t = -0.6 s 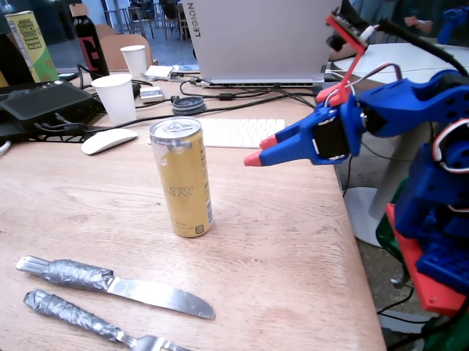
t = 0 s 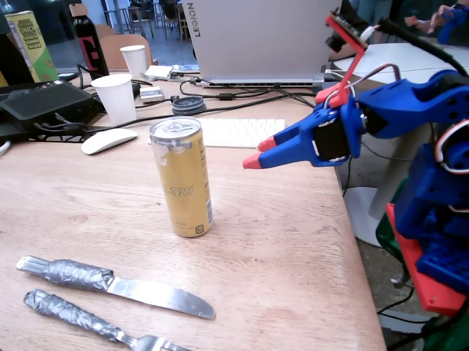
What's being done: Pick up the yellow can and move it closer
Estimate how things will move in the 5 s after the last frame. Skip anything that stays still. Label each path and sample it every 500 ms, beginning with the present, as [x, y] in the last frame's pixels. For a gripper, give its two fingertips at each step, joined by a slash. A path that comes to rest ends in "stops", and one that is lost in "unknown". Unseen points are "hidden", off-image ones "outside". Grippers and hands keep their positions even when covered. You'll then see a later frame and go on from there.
yellow can: [183, 177] [183, 177] [183, 177] [183, 177] [183, 177] [183, 177] [183, 177] [182, 177] [181, 178] [184, 176] [194, 163]
blue gripper with red fingertips: [243, 165]/[258, 148] [231, 183]/[244, 163] [219, 200]/[231, 178] [215, 215]/[223, 184] [222, 235]/[215, 170] [195, 201]/[207, 149] [175, 211]/[189, 152] [159, 202]/[177, 155] [149, 192]/[171, 156] [152, 191]/[174, 154] [160, 178]/[183, 140]

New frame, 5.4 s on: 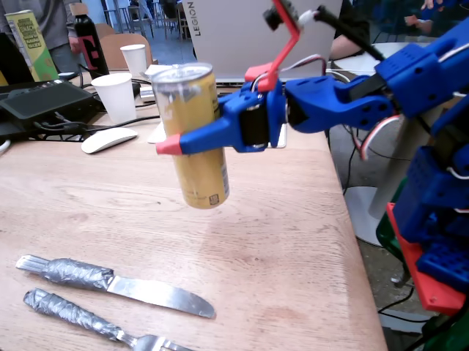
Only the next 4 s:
yellow can: [193, 135] [203, 152] [239, 173] [260, 181] [271, 186] [274, 188] stops
blue gripper with red fingertips: [156, 148]/[180, 114] [170, 179]/[190, 129] [211, 204]/[225, 150] [233, 208]/[245, 162] [242, 209]/[255, 168] [244, 208]/[258, 169] stops

